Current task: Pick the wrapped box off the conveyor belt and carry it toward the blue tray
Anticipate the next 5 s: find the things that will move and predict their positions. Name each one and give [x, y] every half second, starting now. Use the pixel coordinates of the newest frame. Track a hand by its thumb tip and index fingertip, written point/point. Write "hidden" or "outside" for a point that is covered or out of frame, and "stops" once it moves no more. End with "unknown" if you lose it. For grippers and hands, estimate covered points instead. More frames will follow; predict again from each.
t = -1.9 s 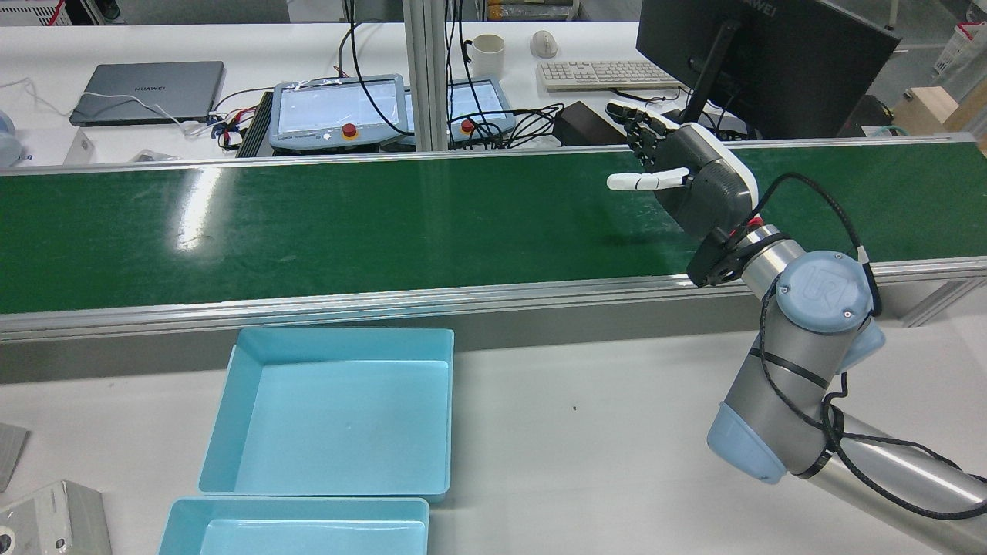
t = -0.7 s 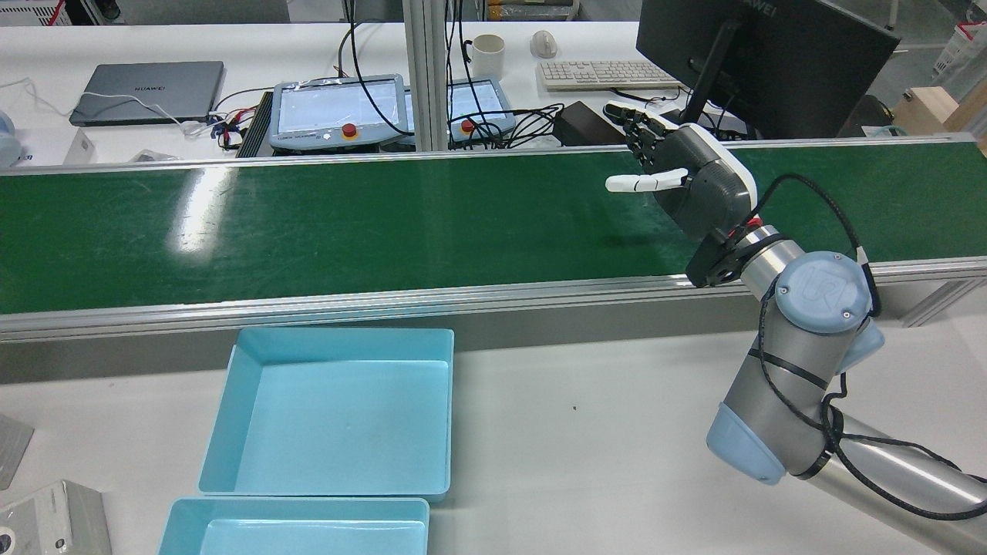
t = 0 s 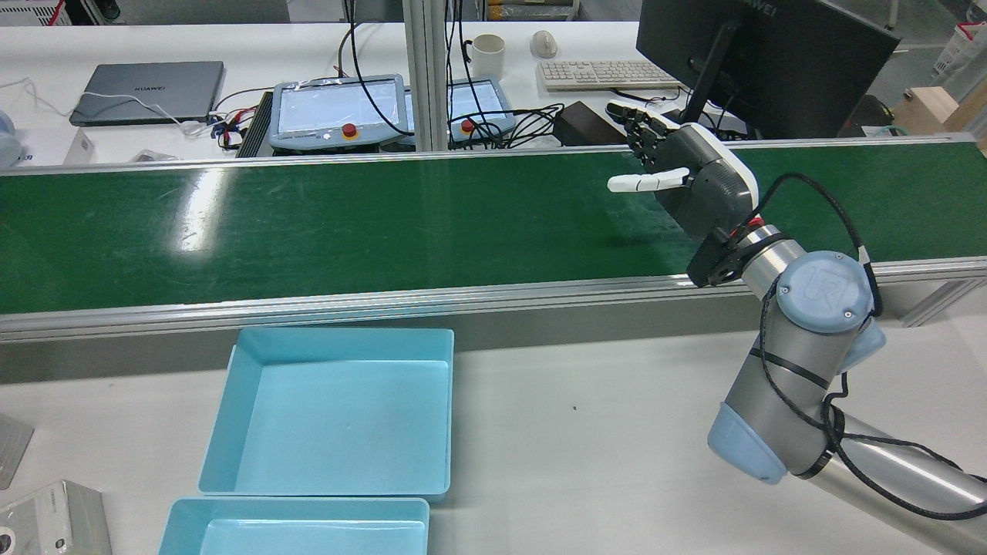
white plastic-wrapped box: hidden [0, 195] [0, 194] [5, 194] [28, 193] [59, 191] [89, 190] [120, 189] [150, 188] [180, 187] [213, 185]

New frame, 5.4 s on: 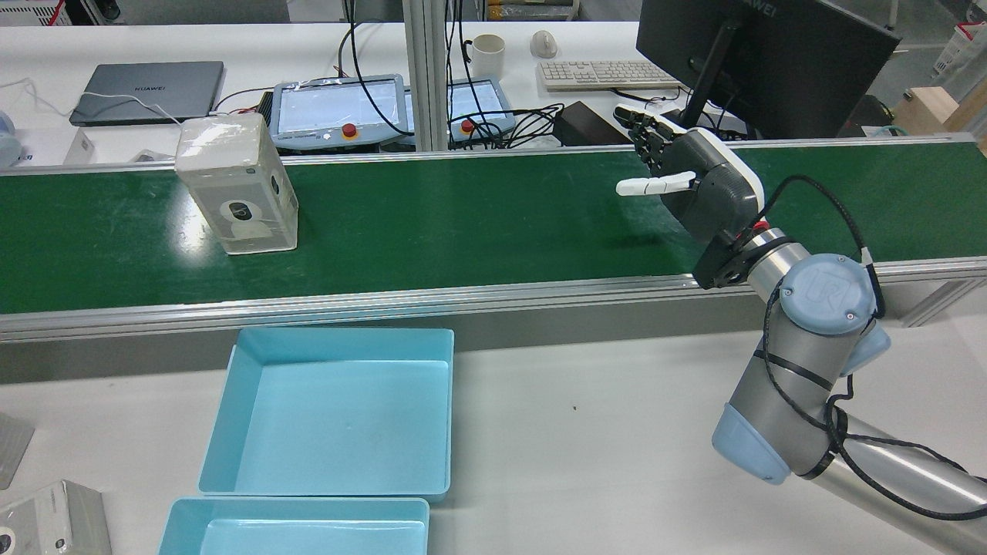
white plastic-wrapped box: [239, 183] [267, 183] [297, 182] [327, 181] [357, 180] [386, 178] [418, 176] [448, 176] [478, 175] [508, 173] [535, 172]

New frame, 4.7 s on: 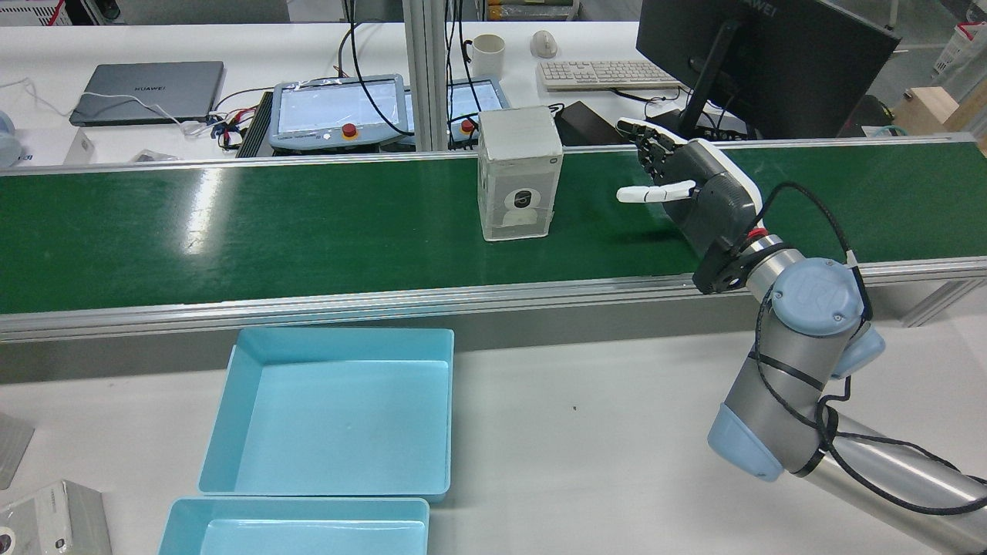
white plastic-wrapped box: [520, 173] [544, 171] [572, 171] [598, 170] [542, 167] [486, 164] [430, 162] [295, 248] [209, 292] [231, 354] [319, 434]
five-fingered robot hand: [618, 194]/[618, 120] [620, 193]/[618, 116] [614, 194]/[615, 120] [600, 190]/[605, 122] [545, 195]/[543, 118] [491, 201]/[481, 115] [436, 207]/[419, 111] [316, 294]/[286, 186] [242, 342]/[197, 227] [204, 351]/[151, 233] [182, 341]/[124, 220]

